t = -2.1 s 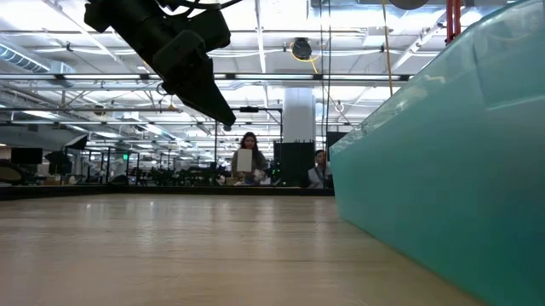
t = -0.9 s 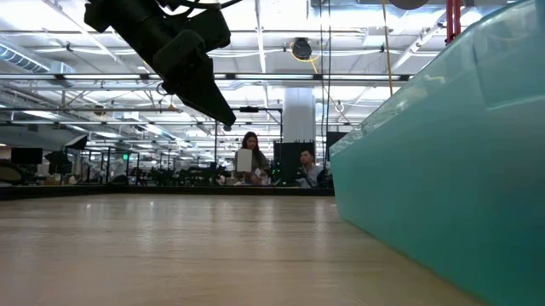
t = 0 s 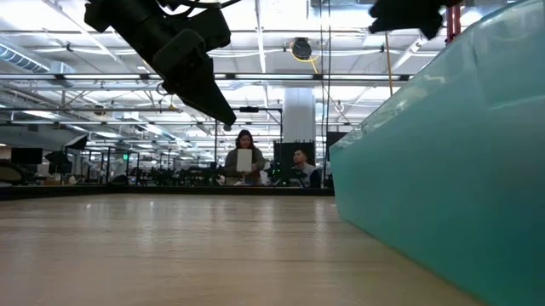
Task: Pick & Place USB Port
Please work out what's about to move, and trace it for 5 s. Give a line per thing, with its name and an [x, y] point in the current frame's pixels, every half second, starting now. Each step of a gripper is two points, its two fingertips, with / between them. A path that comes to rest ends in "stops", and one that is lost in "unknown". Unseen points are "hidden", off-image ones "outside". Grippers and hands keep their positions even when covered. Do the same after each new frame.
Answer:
robot's left gripper: [233, 121]/[233, 119] [230, 126]/[231, 125] [239, 119]/[241, 116] [230, 128]/[232, 125] [230, 125]/[231, 122] [237, 118]/[239, 113] [238, 117]/[239, 113] [205, 163]/[206, 164] [189, 130]/[189, 130] [159, 104]/[159, 104] [150, 75]/[150, 75]
robot's right gripper: [369, 22]/[369, 34] [318, 50]/[318, 59] [329, 101]/[330, 104] [338, 91]/[338, 91] [372, 58]/[372, 58] [403, 77]/[403, 77] [409, 96]/[409, 96] [412, 117]/[412, 117] stops

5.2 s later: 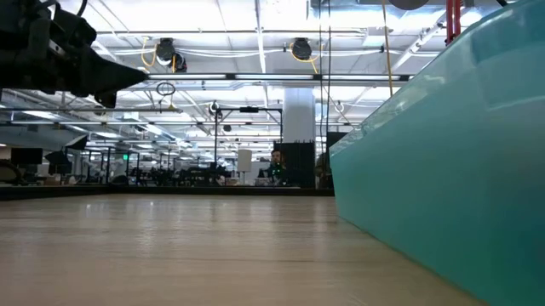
robot's left gripper: [144, 75]/[144, 75] [137, 80]/[137, 80] [140, 90]/[139, 89] [141, 84]/[141, 84] stops

